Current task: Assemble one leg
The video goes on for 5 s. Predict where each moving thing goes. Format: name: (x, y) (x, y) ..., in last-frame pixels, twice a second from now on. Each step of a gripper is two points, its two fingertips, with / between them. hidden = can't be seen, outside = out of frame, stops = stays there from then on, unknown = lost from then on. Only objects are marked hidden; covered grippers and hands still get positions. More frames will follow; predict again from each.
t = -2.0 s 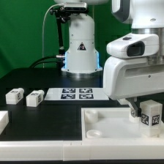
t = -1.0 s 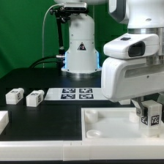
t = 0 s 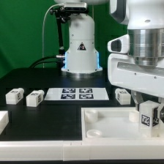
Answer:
gripper: (144, 112)/(156, 116) (139, 112)/(162, 117) (136, 115)/outside (141, 118)/(163, 110) (142, 118)/(158, 111) (146, 116)/(155, 113) (144, 114)/(158, 114) (145, 113)/(159, 116) (139, 111)/outside (136, 115)/outside (142, 118)/(159, 110)

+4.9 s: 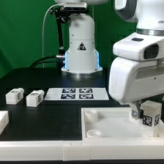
white table leg with tags: (150, 119) (150, 119) (150, 119) (151, 119) (150, 118) (143, 118) (142, 118) (143, 118) (143, 118) (141, 119) (136, 118)
white square tabletop: (122, 127) (122, 127) (122, 127) (122, 125) (120, 123) (115, 122) (114, 124) (115, 124) (115, 124) (112, 123) (108, 120)
gripper: (140, 118)/(162, 110) (144, 119)/(154, 109) (146, 116)/(152, 112) (143, 114)/(156, 113) (145, 112)/(160, 114) (135, 109)/(149, 115) (127, 108)/(156, 117) (125, 111)/(155, 114) (129, 114)/(150, 110) (132, 113)/(145, 111) (130, 113)/(143, 111)

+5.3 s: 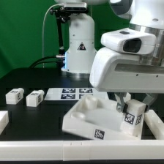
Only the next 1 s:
white square tabletop: (105, 118) (108, 123) (108, 123)
gripper: (125, 112)/(140, 111) (120, 113)/(146, 113) (120, 114)/(146, 113)

